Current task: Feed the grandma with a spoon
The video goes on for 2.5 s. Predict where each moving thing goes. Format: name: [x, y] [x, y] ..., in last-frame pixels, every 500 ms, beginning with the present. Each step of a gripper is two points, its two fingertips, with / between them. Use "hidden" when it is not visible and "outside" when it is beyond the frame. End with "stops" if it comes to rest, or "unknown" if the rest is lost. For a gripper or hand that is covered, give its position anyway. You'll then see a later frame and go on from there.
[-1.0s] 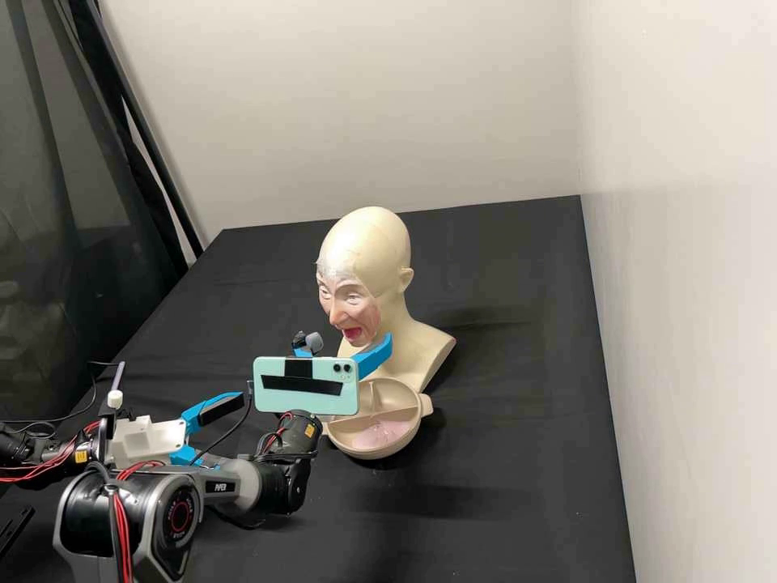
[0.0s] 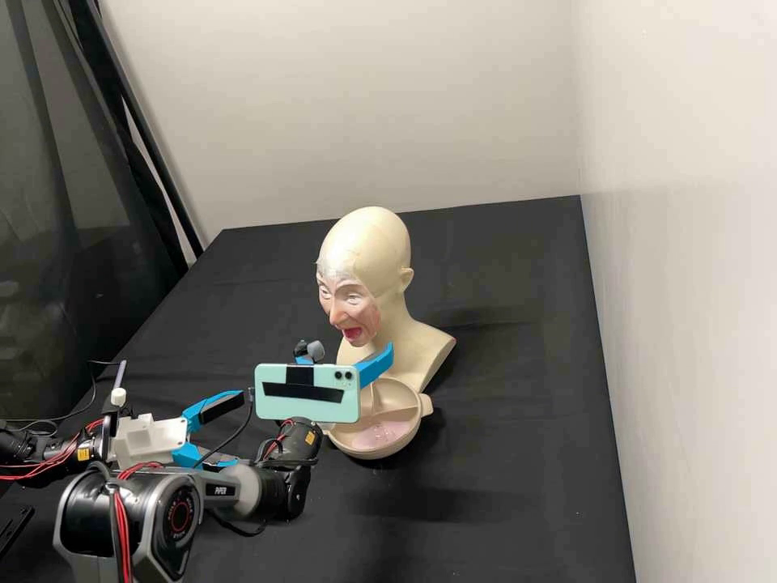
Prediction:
right gripper: [303, 340]/[391, 343] [314, 352]/[393, 358] [323, 359]/[390, 365] [337, 369]/[391, 376] [350, 382]/[390, 387] [354, 387]/[388, 391]

